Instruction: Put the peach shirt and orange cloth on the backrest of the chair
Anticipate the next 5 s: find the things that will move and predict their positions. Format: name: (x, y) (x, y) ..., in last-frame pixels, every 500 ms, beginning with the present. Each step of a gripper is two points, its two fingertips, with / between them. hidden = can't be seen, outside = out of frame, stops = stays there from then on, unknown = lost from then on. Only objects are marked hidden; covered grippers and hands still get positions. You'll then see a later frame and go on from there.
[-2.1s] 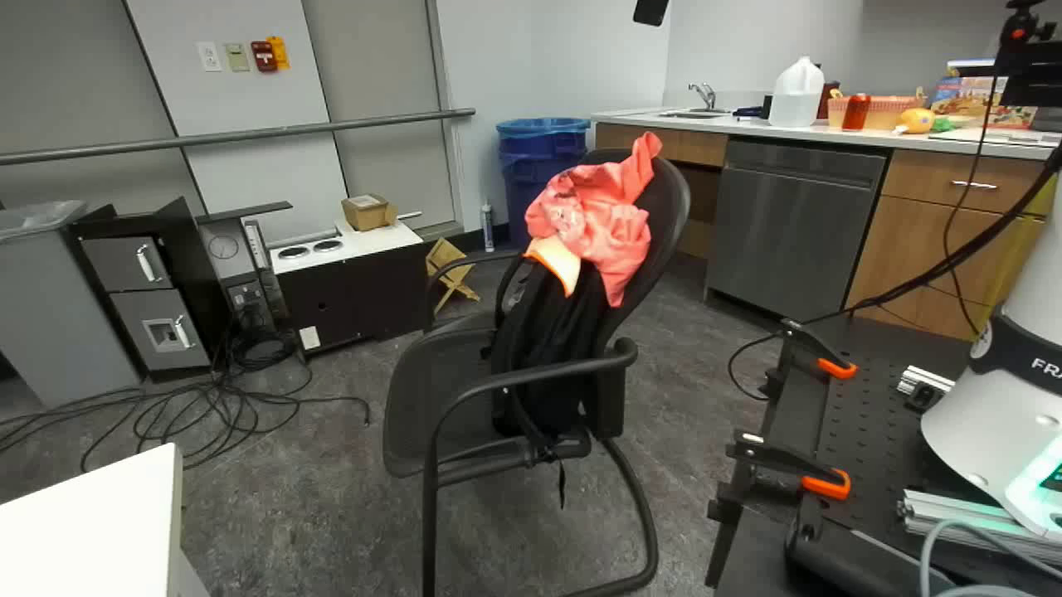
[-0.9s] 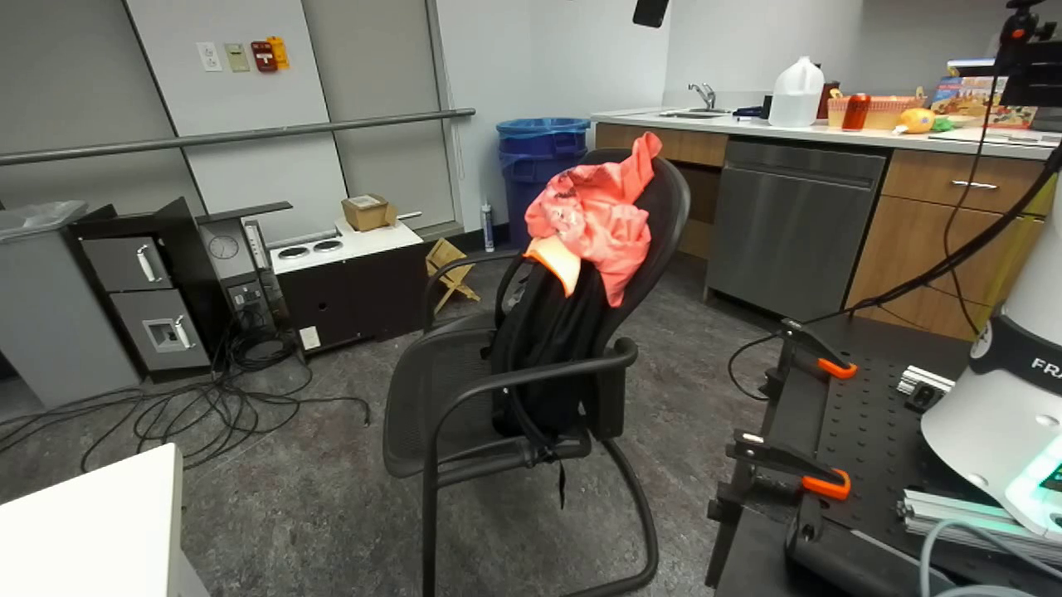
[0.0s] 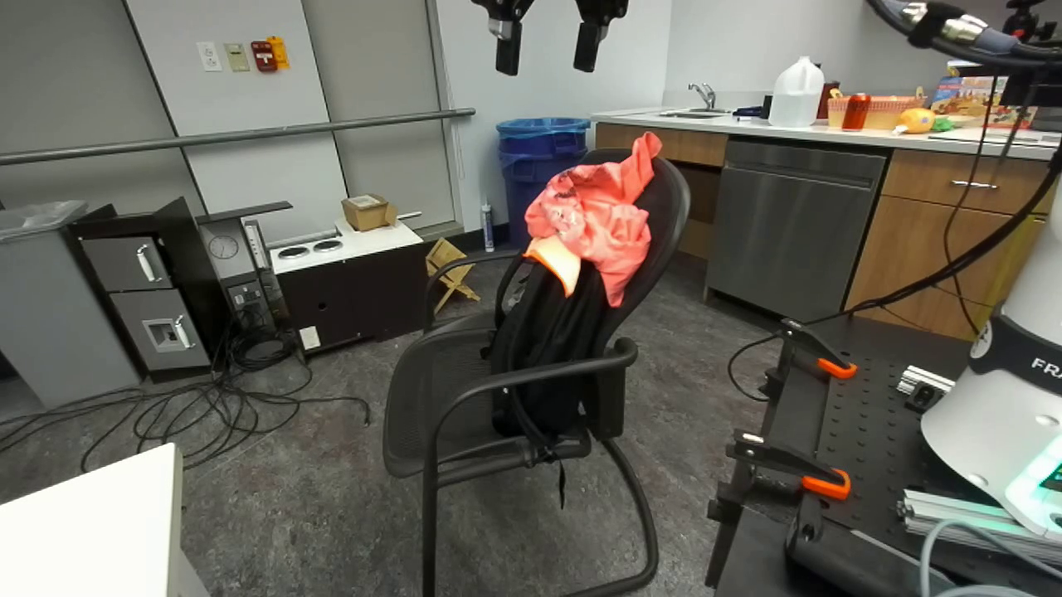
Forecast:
peach shirt: (592, 219) (592, 219) (592, 219) (592, 219) (592, 219) (592, 219) (592, 219) (592, 219) (592, 216) (569, 185) (546, 154)
gripper: (580, 67)/(509, 71) (569, 62)/(507, 71) (575, 76)/(518, 86) (573, 104)/(522, 114) (581, 131)/(534, 142) (594, 151)/(552, 166) (605, 165)/(566, 183) (598, 163)/(568, 180) (587, 166)/(578, 171) (566, 138)/(566, 138) (516, 47)/(516, 47)

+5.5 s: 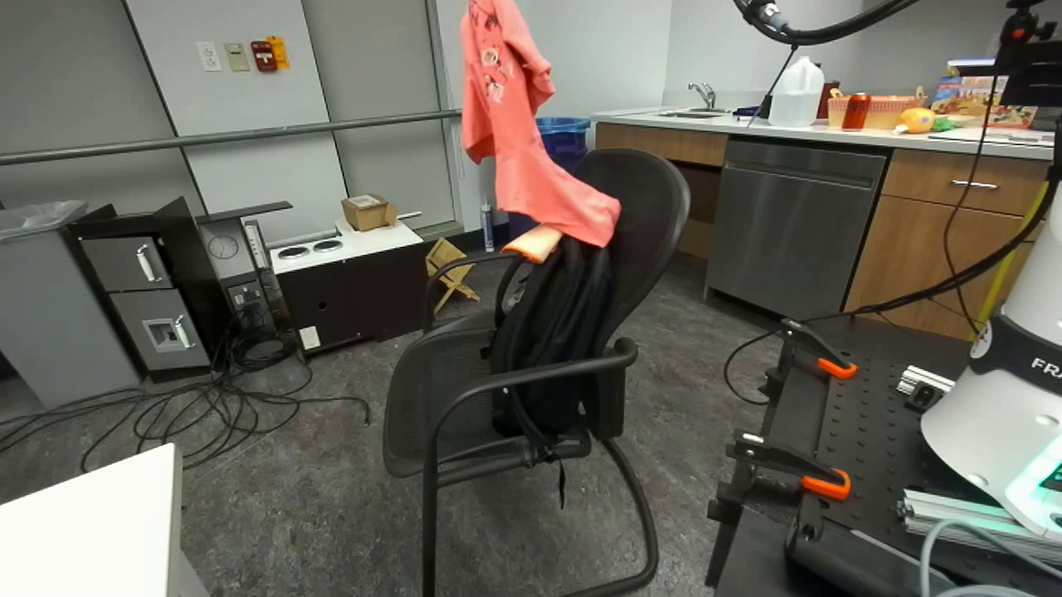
peach shirt: (524, 126) (519, 102) (523, 80) (529, 77) (553, 77) (585, 79) (594, 80) (582, 80) (529, 107) (532, 118) (557, 137)

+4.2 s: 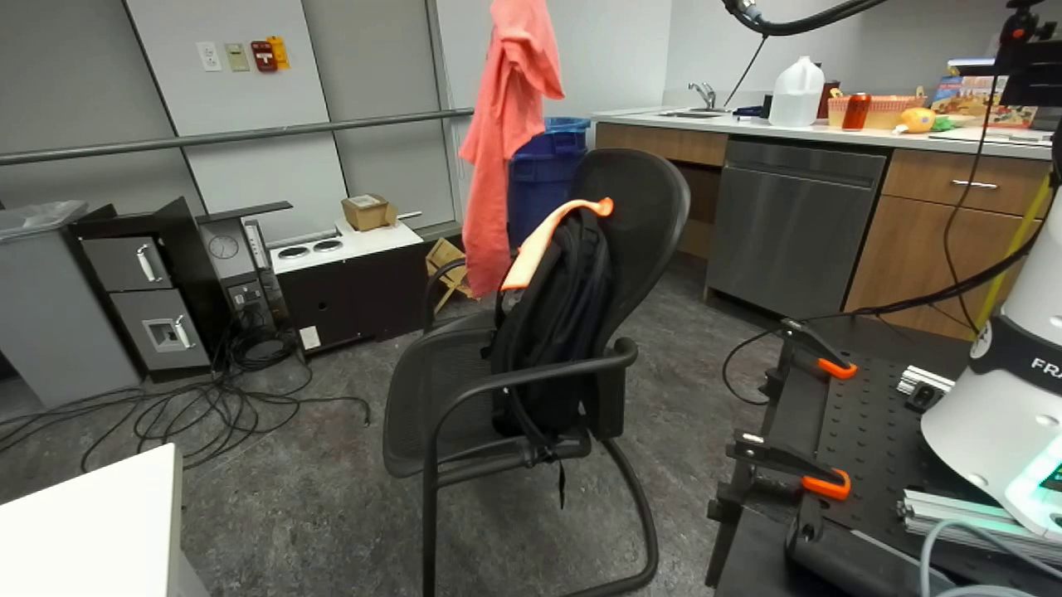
peach shirt: (506, 119) (550, 116) (560, 152) (569, 191) (574, 209) stops
orange cloth: (541, 239) (541, 239) (536, 247) (532, 255) stops
gripper: outside outside outside outside outside outside (602, 35)/(559, 43) (599, 93)/(559, 104) (589, 134)/(550, 149) (596, 163)/(560, 181) (601, 180)/(569, 203)

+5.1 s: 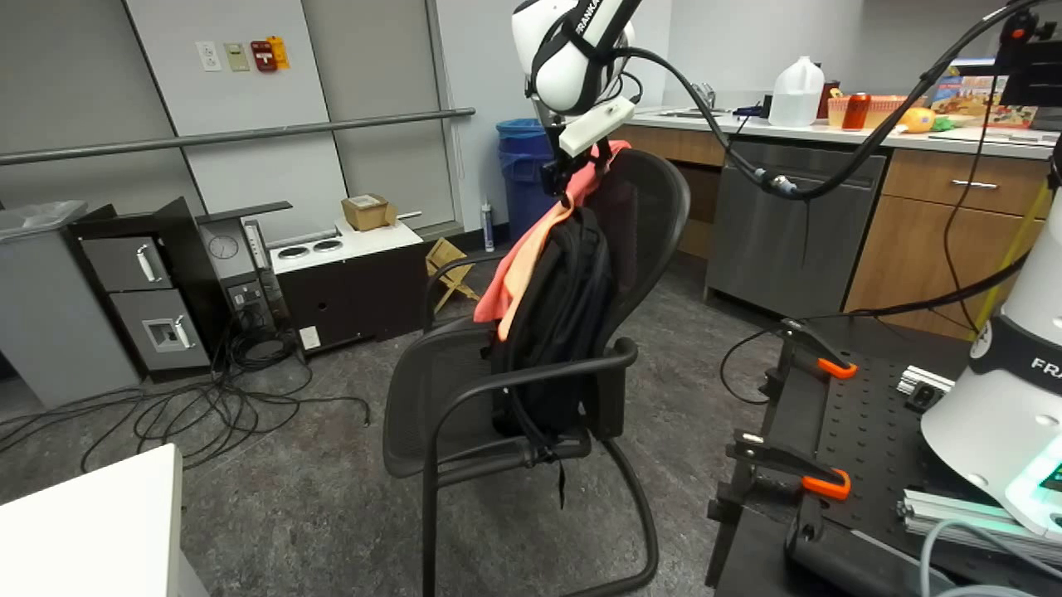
orange cloth: (529, 259) (529, 259) (529, 259) (529, 259) (529, 253) (532, 205) (535, 153) (556, 120) (593, 117) (621, 128) (641, 132)
gripper: (601, 182)/(569, 205) (588, 186)/(558, 210) (579, 185)/(554, 207) (574, 193)/(566, 201) (562, 183)/(562, 184) (548, 124)/(548, 124) (535, 41)/(535, 41) (561, 11)/(560, 11) (598, 5)/(598, 5) (644, 31)/(643, 32) (683, 43)/(683, 43)

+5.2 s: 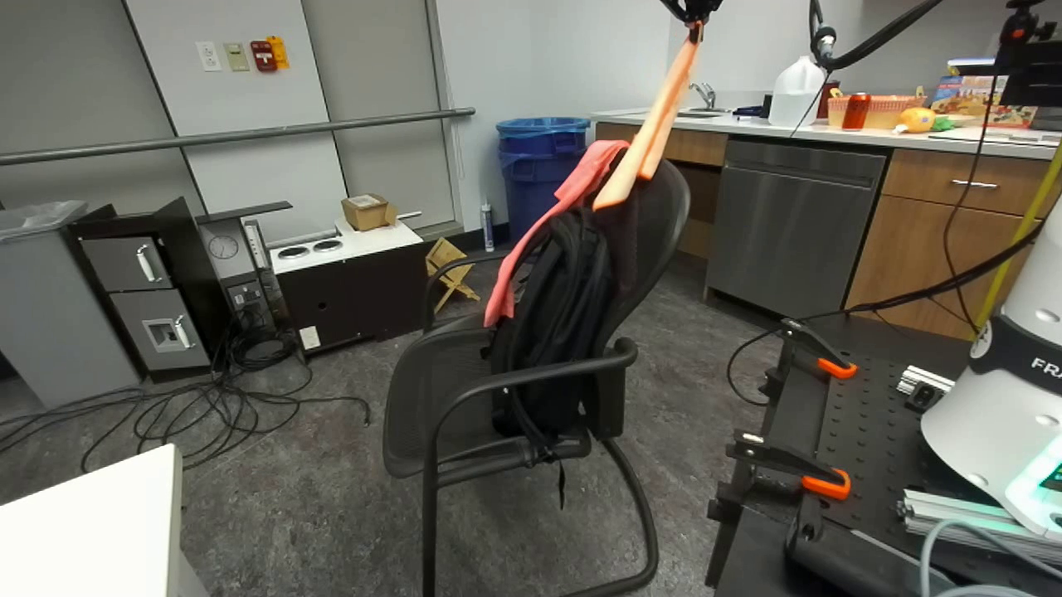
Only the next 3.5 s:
orange cloth: (650, 129) (630, 174) stops
gripper: (698, 39)/(697, 40) (739, 39)/(719, 48) (749, 26)/(705, 47) outside/(682, 11) outside stops

